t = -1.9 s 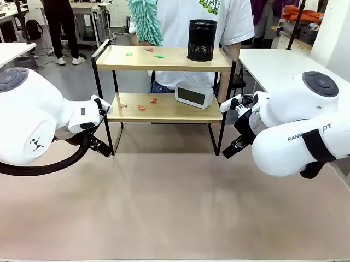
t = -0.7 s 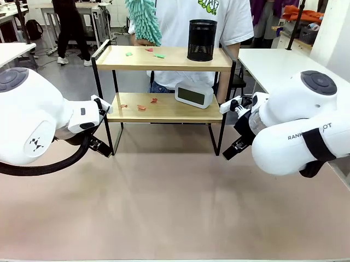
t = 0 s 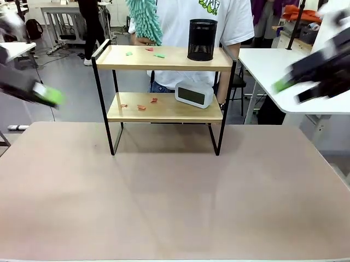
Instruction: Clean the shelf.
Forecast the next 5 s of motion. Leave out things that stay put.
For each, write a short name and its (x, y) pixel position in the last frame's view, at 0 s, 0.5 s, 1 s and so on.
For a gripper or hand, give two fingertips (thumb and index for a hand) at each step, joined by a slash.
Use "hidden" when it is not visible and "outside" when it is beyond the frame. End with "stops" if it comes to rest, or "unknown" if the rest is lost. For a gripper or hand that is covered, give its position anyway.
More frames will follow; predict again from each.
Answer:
teal microfiber duster: (142, 10) (132, 10) (110, 13) (88, 31) (67, 49) (50, 63) (48, 60) (48, 60) (48, 59) (48, 57) (47, 55)
hand on the left: (144, 37)/(156, 43) (137, 35)/(147, 41) (124, 33)/(129, 38) (109, 37)/(110, 47) (94, 42)/(92, 56) (81, 45)/(77, 63) (81, 44)/(77, 62) (81, 43)/(77, 62) stops
robot's left gripper: (74, 112)/(72, 113) outside outside outside outside outside (16, 42)/(26, 72) (12, 44)/(24, 75) (9, 42)/(27, 79) (19, 40)/(34, 75) (26, 41)/(38, 75)
robot's right gripper: (288, 107)/(265, 98) outside outside outside stops

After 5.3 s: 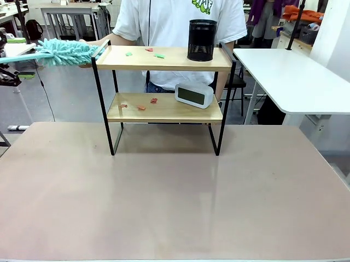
teal microfiber duster: (47, 54) (48, 55) (48, 56) (38, 45) (22, 28) (6, 57) (6, 86) (7, 94) (7, 93) (6, 86) (4, 69)
black mesh pen holder: (202, 40) (202, 40) (202, 40) (202, 40) (202, 40) (202, 40) (202, 40) (202, 40) (202, 40) (199, 35) (190, 22)
hand on the right: outside outside outside outside outside outside outside (213, 98)/(226, 103) (196, 61)/(221, 56) (183, 33)/(213, 24) (175, 21)/(198, 15)
robot's left gripper: (35, 51)/(40, 66) (40, 55)/(41, 61) (40, 58)/(42, 62) (40, 58)/(41, 62) outside/(0, 44) outside outside outside stops

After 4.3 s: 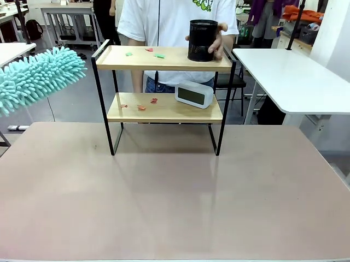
teal microfiber duster: (7, 92) (5, 76) (2, 59) (0, 43) (41, 19) (52, 17) (67, 32) (84, 47) (95, 51) (108, 60) (106, 66)
black mesh pen holder: (202, 40) (193, 27) (184, 14) (175, 1) (178, 0) (186, 0) (186, 0) (183, 0) (186, 0) (192, 0) (194, 0)
small green paper scrap: (129, 54) (129, 54) (129, 54) (129, 54) (129, 54) (129, 54) (129, 54) (132, 55) (142, 56) (160, 91) (151, 136)
long green paper scrap: (159, 56) (159, 56) (159, 56) (159, 56) (159, 56) (159, 56) (159, 56) (159, 56) (159, 56) (177, 65) (174, 112)
red paper scrap: (149, 50) (149, 50) (149, 50) (149, 50) (149, 50) (149, 50) (149, 50) (151, 50) (156, 51) (181, 60) (190, 108)
hand on the right: (186, 38)/(219, 27) (178, 26)/(204, 18) (171, 13)/(189, 9) (164, 1)/(174, 0) (167, 0)/(177, 0) (175, 0)/(186, 0) (175, 0)/(186, 0) (172, 0)/(183, 0) (176, 0)/(187, 0) (181, 0)/(192, 0) (183, 0)/(194, 0)
robot's left gripper: outside outside outside outside (4, 22)/(2, 24) (7, 21)/(5, 23) (56, 36)/(53, 37) (78, 59)/(75, 59) (86, 62)/(83, 62) (91, 69)/(90, 69) (60, 80)/(63, 80)

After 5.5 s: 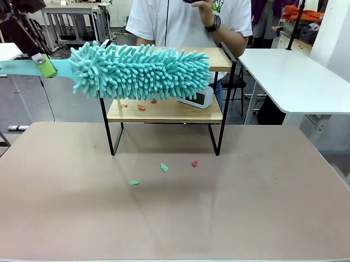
teal microfiber duster: (100, 71) (66, 29) (8, 39) (30, 94) (36, 103) (34, 102) (34, 102) (31, 97) (14, 72) (22, 77) (62, 129)
black mesh pen holder: (194, 0) (194, 0) (200, 22) (202, 40) stops
white digital clock: (194, 95) (194, 95) (194, 95) (194, 95) (194, 95) (185, 73) (176, 38) (169, 2) (169, 2) (174, 2) (179, 3)
hand on the right: (184, 0)/(195, 0) (184, 0)/(195, 0) (185, 17)/(213, 11) (185, 35)/(216, 30) (194, 78)/(204, 75) (181, 65)/(191, 66) (170, 36)/(178, 40) (163, 3)/(167, 9) (163, 3)/(168, 10) (168, 3)/(172, 10) (173, 4)/(178, 11)
robot's left gripper: (54, 76)/(57, 76) (13, 37)/(15, 39) outside (14, 101)/(13, 104) (15, 112)/(15, 114) (14, 110)/(14, 113) (14, 110)/(14, 113) (14, 110)/(14, 113) outside outside (3, 156)/(6, 155)

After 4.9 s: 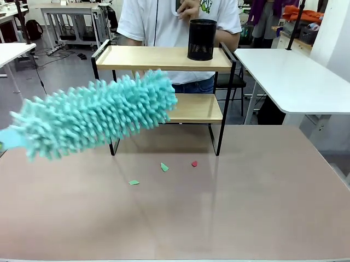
teal microfiber duster: (57, 126) (79, 141) (85, 121) (88, 111) (94, 108) (98, 108) (101, 110) (109, 114) (121, 126) (128, 143) (70, 103)
red paper scrap: hidden (154, 100) hidden (154, 100) (154, 100) (154, 100) (154, 100) (155, 101) (180, 123) (204, 146) (197, 161)
orange paper scrap: hidden (124, 106) hidden hidden hidden hidden hidden hidden hidden hidden (173, 178)
orange paper scrap: hidden hidden hidden (142, 108) (142, 108) (142, 108) (142, 108) (147, 109) (166, 135) (182, 159) (182, 159)
robot's left gripper: outside (43, 159)/(44, 158) (64, 144)/(63, 144) (74, 129)/(72, 130) (81, 126)/(79, 126) (91, 129)/(88, 129) (93, 130)/(89, 129) (101, 134)/(97, 134) (111, 139)/(109, 138) (94, 162)/(95, 161) (43, 130)/(47, 131)

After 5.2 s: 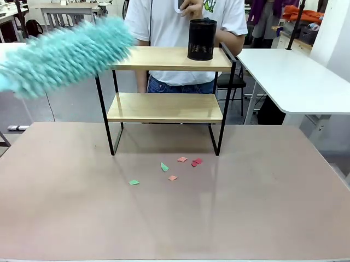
teal microfiber duster: (33, 72) (0, 46) (4, 99) (10, 107) (8, 106) (6, 91) (15, 99) (32, 126) (53, 152) (84, 167) (92, 154)
white digital clock: (182, 1) (185, 13) (182, 75) (190, 94) stops
hand on the right: (176, 3)/(180, 9) (178, 7)/(186, 5) (183, 70)/(192, 81) (183, 83)/(200, 91) (184, 79)/(207, 87) outside outside outside outside outside outside
robot's left gripper: outside/(1, 103) outside outside outside outside outside outside outside outside (7, 168)/(14, 170) (27, 145)/(33, 146)
robot's right gripper: outside outside outside outside outside outside (334, 108)/(337, 79) (316, 120)/(317, 96) (280, 116)/(279, 96) (214, 131)/(211, 117) (183, 153)/(172, 140)

